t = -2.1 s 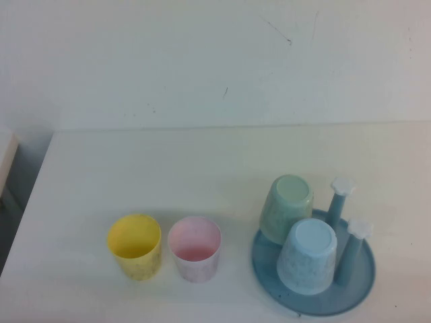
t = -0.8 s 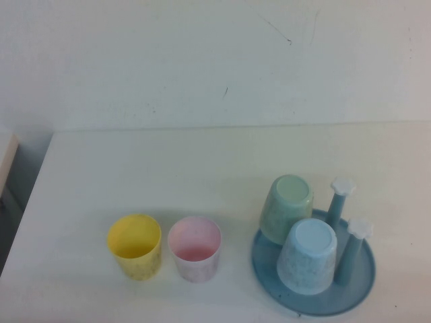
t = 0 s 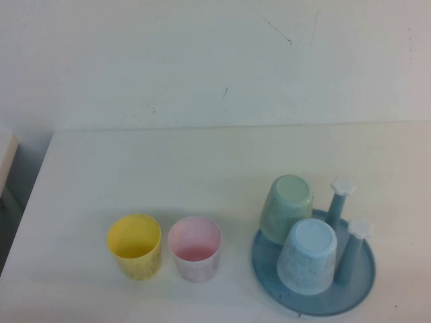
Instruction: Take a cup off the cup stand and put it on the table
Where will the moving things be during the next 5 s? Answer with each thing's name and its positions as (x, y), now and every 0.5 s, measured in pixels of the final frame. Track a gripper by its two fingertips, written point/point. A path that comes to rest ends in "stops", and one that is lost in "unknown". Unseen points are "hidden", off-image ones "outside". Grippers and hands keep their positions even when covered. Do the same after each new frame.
robot's left gripper: outside outside outside outside (98, 251)/(98, 251) (181, 272)/(181, 272) (287, 257)/(287, 257) (300, 229)/(340, 261) (297, 227)/(345, 261) (295, 223)/(345, 253) (295, 225)/(345, 255)

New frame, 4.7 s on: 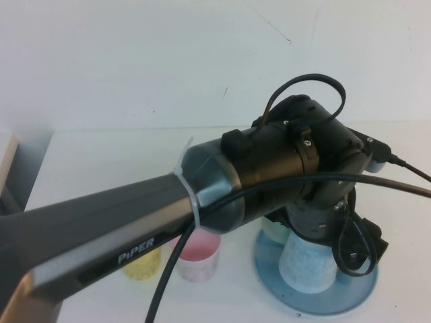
light blue cup: (309, 256) (312, 257) (305, 258) (371, 226) (408, 188) (430, 166) hidden hidden hidden hidden hidden
green cup: (288, 209) (288, 209) (288, 209) (298, 217) stops
robot's left gripper: (295, 223)/(346, 253) (293, 237)/(341, 267) (288, 238)/(328, 263) (343, 196)/(394, 221) (379, 152)/outside (430, 141)/outside outside outside outside (409, 105)/(413, 107) (308, 42)/(309, 42)

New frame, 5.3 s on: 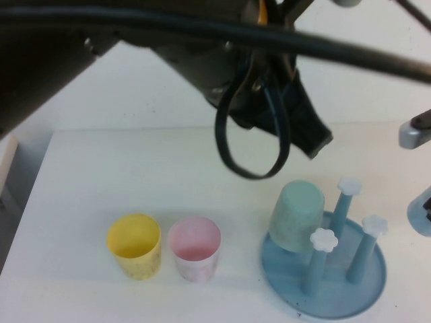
light blue cup: (428, 210) (420, 214) (411, 219) stops
robot's left gripper: (272, 109)/(273, 109) (273, 155)/(273, 155) (269, 163)/(269, 163) (188, 125)/(188, 125) (115, 223)/(115, 223) (134, 267)/(135, 267) (130, 274)/(130, 274) (126, 285)/(126, 286) (10, 288)/(10, 288) outside outside
robot's right gripper: outside (425, 234)/(426, 233) (410, 233)/(419, 227) (421, 204)/outside outside outside outside stops

